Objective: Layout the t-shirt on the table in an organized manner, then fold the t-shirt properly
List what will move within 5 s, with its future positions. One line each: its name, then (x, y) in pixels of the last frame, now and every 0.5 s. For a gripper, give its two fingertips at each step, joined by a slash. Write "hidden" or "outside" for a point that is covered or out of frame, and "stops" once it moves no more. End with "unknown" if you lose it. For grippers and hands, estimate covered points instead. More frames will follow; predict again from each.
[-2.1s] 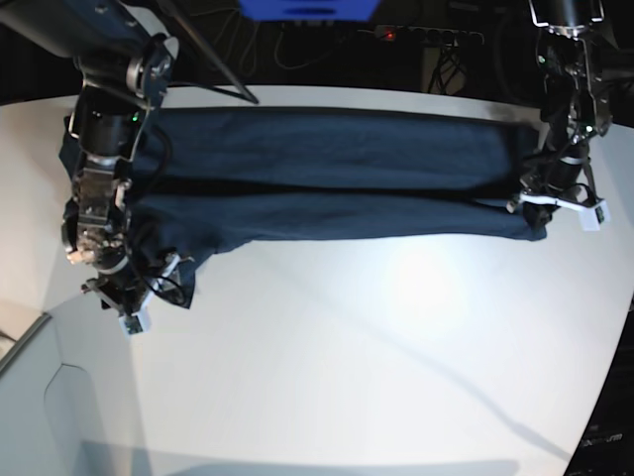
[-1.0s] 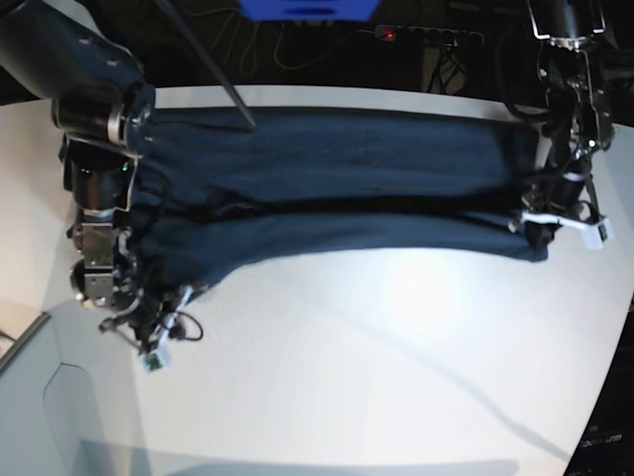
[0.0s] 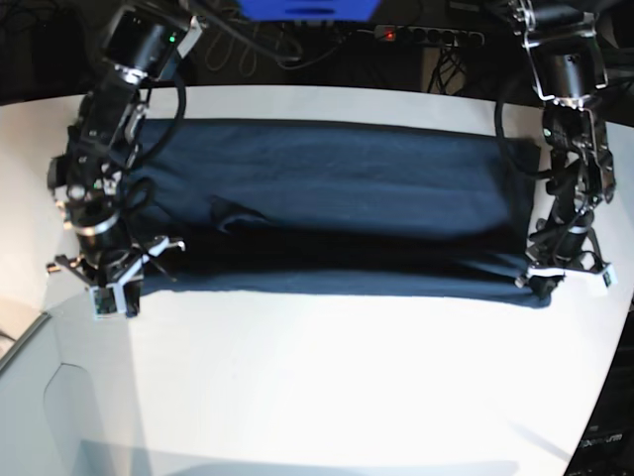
dark blue t-shirt: (309, 208) (300, 192) (292, 187) (292, 185) (294, 186) (297, 187) (299, 188) (299, 189) (301, 190) (305, 193) (299, 190)
robot's left gripper: (542, 291)/(541, 292) (534, 256)/(533, 257) (518, 227)/(517, 228) (524, 264)/(523, 264) (522, 295)/(521, 296) (545, 269)/(522, 288) (536, 306)/(505, 319) (508, 280)/(491, 286) (516, 306)/(515, 307) (555, 305)/(554, 306) (544, 267)/(543, 267)
robot's right gripper: (135, 310)/(132, 310) (139, 225)/(135, 226) (134, 203)/(130, 203) (141, 183)/(138, 184) (148, 184)/(144, 185) (151, 189)/(148, 189) (153, 191)/(149, 192) (152, 196)/(149, 197) (151, 204)/(148, 205) (151, 204)/(148, 204) (157, 190)/(154, 191)

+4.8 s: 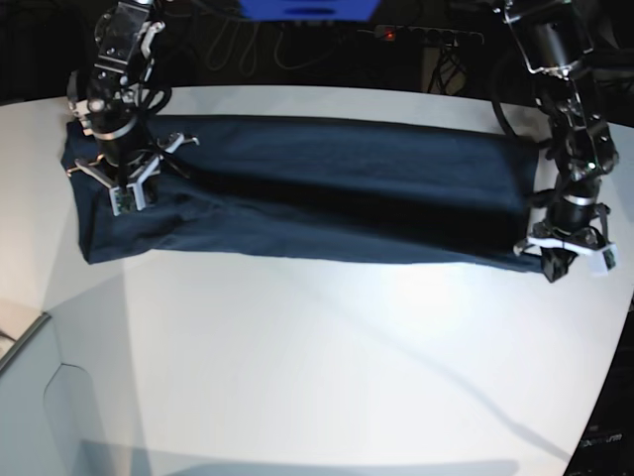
dark blue t-shirt: (302, 191) (295, 188) (294, 185) (292, 181) (301, 184) (304, 184) (298, 181) stops
robot's left gripper: (553, 277)/(551, 278) (550, 225)/(549, 226) (546, 212)/(545, 213) (544, 211)/(543, 212) (554, 231)/(554, 232) (555, 312)/(553, 312) (540, 248)/(539, 249) (535, 213)/(534, 214) (545, 193)/(526, 202) (537, 194)/(519, 205) (528, 199)/(526, 200)
robot's right gripper: (153, 199)/(149, 200) (156, 191)/(153, 191) (129, 198)/(126, 199) (134, 184)/(131, 185) (143, 176)/(140, 177) (143, 178)/(140, 179) (150, 167)/(146, 168) (151, 164)/(148, 164) (154, 163)/(123, 170) (161, 177)/(130, 183) (168, 174)/(137, 179)

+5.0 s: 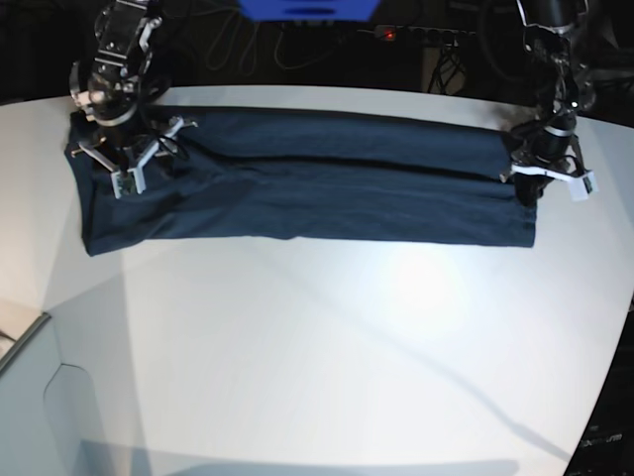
dark blue t-shirt: (294, 178) (271, 180) (249, 181) (233, 179) (228, 178) (228, 178) (229, 178) (232, 179) (235, 182) (245, 187) (251, 189)
robot's left gripper: (528, 199)/(526, 200) (492, 260)/(490, 260) (299, 209)/(296, 209) (251, 197)/(248, 196) (240, 189)/(233, 185) (282, 243)/(236, 219) (429, 236)/(386, 231) (428, 225)/(386, 220) (444, 215)/(402, 214) (442, 205)/(401, 204) (444, 205)/(402, 203)
robot's right gripper: (168, 174)/(137, 179) (169, 171)/(138, 177) (170, 172)/(139, 178) (169, 173)/(138, 179) (168, 173)/(137, 179) (138, 222)/(101, 227) (100, 200)/(68, 198) (115, 202)/(102, 202) (107, 214)/(104, 214) (149, 236)/(145, 237) (203, 256)/(199, 257)

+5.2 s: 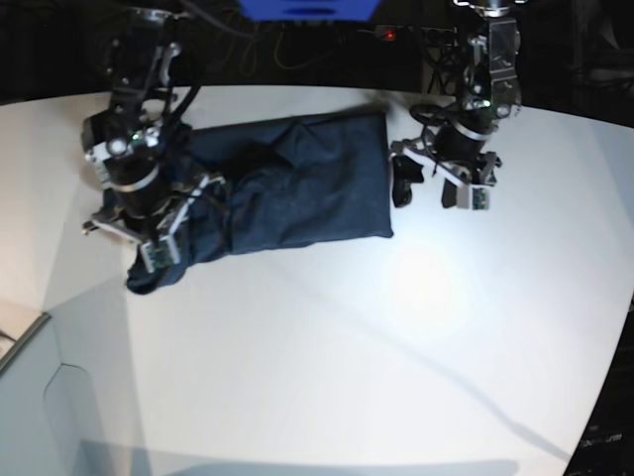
dark blue t-shirt: (252, 189) (244, 191) (237, 192) stops
robot's right gripper: (175, 246)/(171, 247) (141, 231)/(116, 237) (144, 182)/(109, 189) (188, 137)/(154, 148) (168, 130)/(135, 138) (153, 144)/(151, 144) (128, 212)/(126, 213) (140, 216)/(131, 218) (124, 237)/(88, 243) (125, 228)/(92, 234) (127, 229)/(94, 234)

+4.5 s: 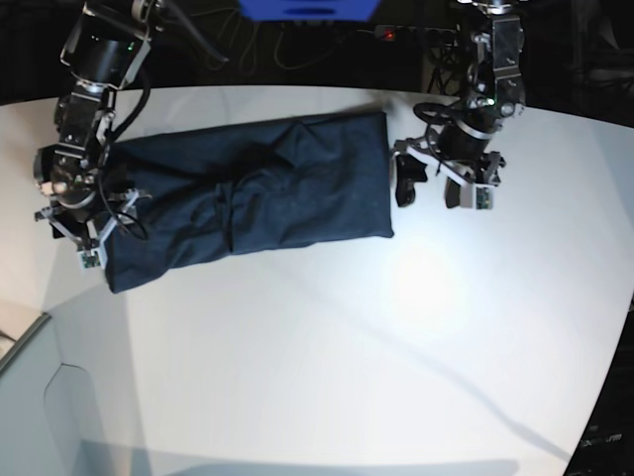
dark blue t-shirt: (233, 192) (234, 193) (235, 192) (232, 186) (230, 185) (227, 187) (225, 191) (225, 193) (226, 183) (219, 183) (217, 183)
robot's left gripper: (447, 203)/(405, 202) (448, 205)/(405, 203) (461, 204)/(419, 204) (460, 198)/(419, 198) (460, 198)/(419, 198) (460, 200)/(419, 200) (460, 195)/(418, 195) (463, 199)/(421, 199) stops
robot's right gripper: (125, 228)/(92, 234) (127, 229)/(94, 234) (124, 230)/(122, 231) (108, 244)/(106, 244) (106, 220)/(97, 222) (108, 202)/(79, 210) (118, 207)/(97, 211) (107, 208)/(105, 208) (95, 238)/(93, 239) (82, 205)/(77, 206) (87, 180)/(61, 186)

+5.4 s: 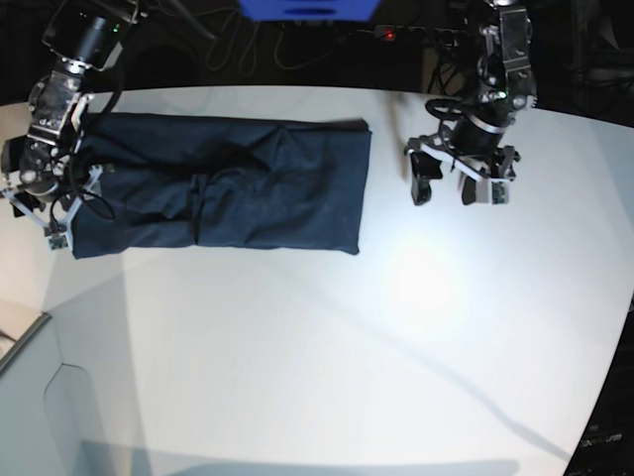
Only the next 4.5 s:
dark blue t-shirt: (217, 183) (217, 183) (217, 183) (217, 185) (218, 186) (225, 188) (254, 197) (304, 193) (317, 192) (318, 192)
robot's left gripper: (463, 200)/(421, 200) (462, 195)/(420, 194) (462, 194)/(420, 193) (462, 194)/(420, 193) (462, 193)/(420, 193) (462, 191)/(420, 190) (462, 192)/(420, 191) (462, 193)/(420, 192) (444, 178)/(421, 178) (416, 193)/(415, 193)
robot's right gripper: (84, 195)/(49, 202) (84, 201)/(50, 200) (95, 191)/(62, 193) (99, 192)/(79, 193) (91, 195)/(88, 195) (105, 216)/(102, 216) (232, 233)/(228, 235) (332, 210)/(329, 213) (344, 212)/(341, 215) (343, 210)/(341, 213)

